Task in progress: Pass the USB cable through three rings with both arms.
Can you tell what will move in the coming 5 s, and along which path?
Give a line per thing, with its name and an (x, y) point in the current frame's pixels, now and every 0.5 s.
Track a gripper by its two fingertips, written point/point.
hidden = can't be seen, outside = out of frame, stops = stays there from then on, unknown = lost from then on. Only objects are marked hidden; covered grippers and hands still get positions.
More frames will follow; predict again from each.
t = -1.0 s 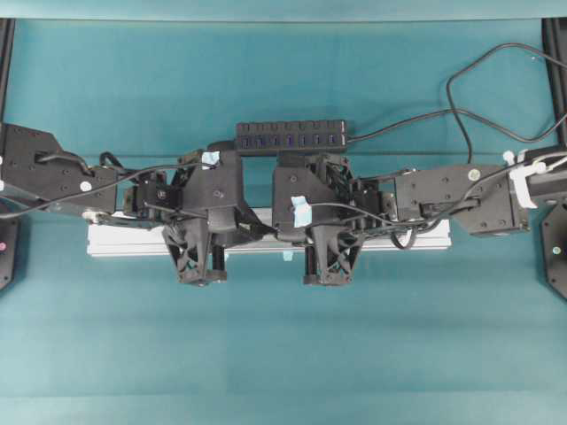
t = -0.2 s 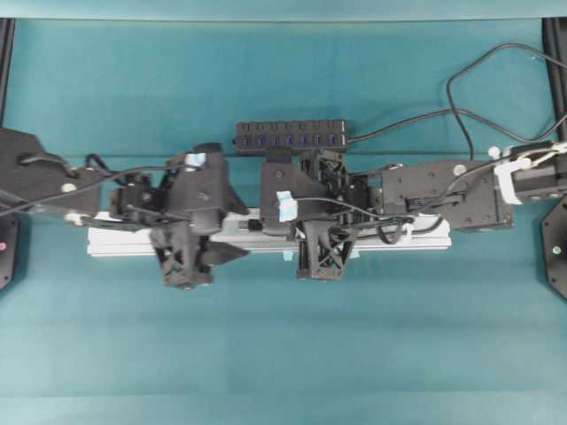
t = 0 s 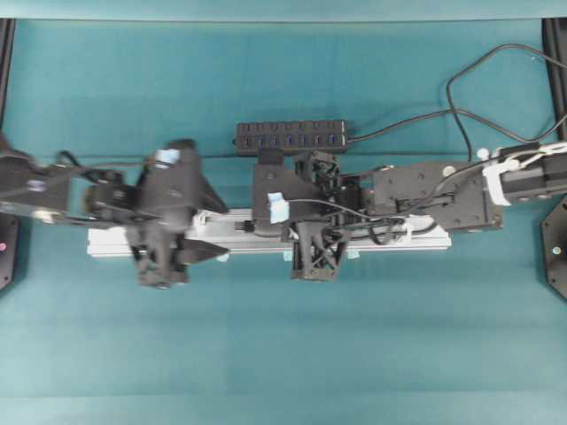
black USB cable: (464, 136) (458, 137) (447, 135) (446, 135) (445, 135) (444, 135) (444, 135) (442, 137) stops
robot's left gripper: (232, 210)/(233, 258) (162, 205)/(161, 253) (144, 205)/(144, 252) (143, 205)/(142, 251) (147, 201)/(147, 247) (147, 200)/(148, 246) (147, 200)/(148, 246) (147, 201)/(147, 246) (144, 203)/(145, 247) (163, 199)/(167, 240) (176, 200)/(181, 241)
robot's right gripper: (270, 230)/(270, 229) (248, 220)/(248, 218) (236, 214)/(236, 212) (235, 212)/(235, 210) (229, 212)/(229, 211) (231, 215)/(231, 213) (226, 218)/(226, 216) (211, 217)/(211, 216) (205, 218)/(205, 217) (204, 219)/(204, 218) (200, 221)/(200, 220)

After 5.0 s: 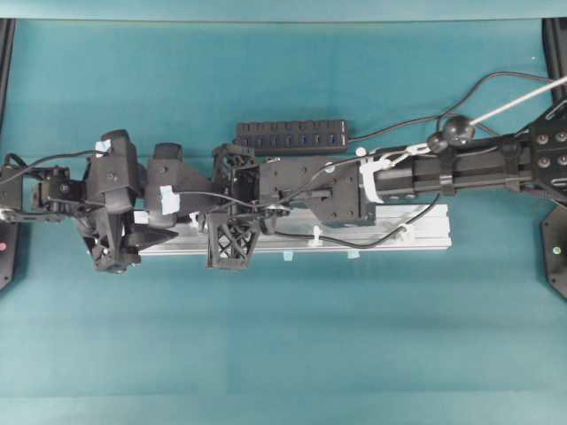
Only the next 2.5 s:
robot's left gripper: (176, 200)/(181, 241) (171, 200)/(175, 241) (176, 201)/(179, 242) (184, 201)/(188, 242) (193, 213)/(195, 228) (187, 216)/(188, 228)

